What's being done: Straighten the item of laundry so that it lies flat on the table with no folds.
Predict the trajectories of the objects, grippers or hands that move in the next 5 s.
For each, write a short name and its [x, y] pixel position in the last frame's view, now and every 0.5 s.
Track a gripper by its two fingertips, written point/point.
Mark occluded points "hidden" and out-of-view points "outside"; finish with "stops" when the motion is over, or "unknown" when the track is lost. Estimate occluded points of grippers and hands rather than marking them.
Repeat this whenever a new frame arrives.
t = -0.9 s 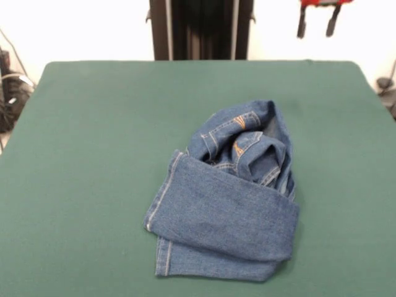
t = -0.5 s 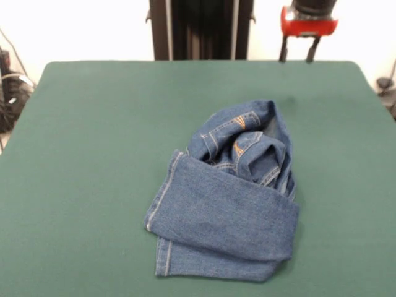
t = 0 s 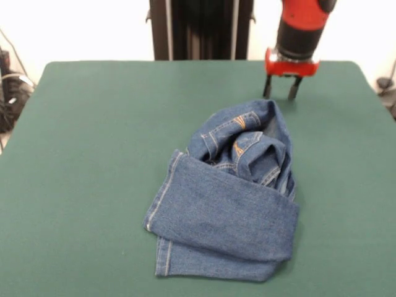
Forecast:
gripper: [295, 85]/[276, 84] [286, 98]/[268, 96] [281, 117]/[261, 115] [287, 127]/[266, 125] [298, 108]/[275, 105] [296, 80]/[272, 75] [288, 84]/[262, 78] [254, 103]/[227, 95] [251, 109]/[225, 101] [250, 120]/[225, 113] [232, 131]/[209, 123]

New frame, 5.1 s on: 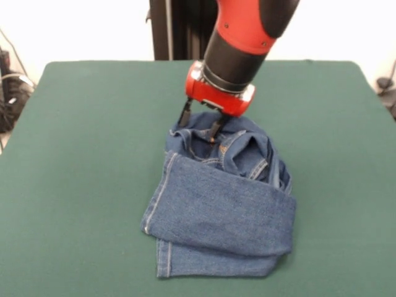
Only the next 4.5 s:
blue denim jeans: [221, 199] [217, 198] [216, 197] [216, 197] [213, 198] [211, 200] [213, 199] [218, 199] [219, 198] [222, 193]
gripper: [209, 135]/[187, 125] [195, 134]/[174, 124] [186, 125]/[164, 113] [182, 130]/[160, 118] [163, 164]/[140, 153] [156, 184]/[133, 173] [177, 166]/[155, 156] [196, 153]/[196, 153] [195, 158]/[195, 158] [239, 96]/[239, 96]

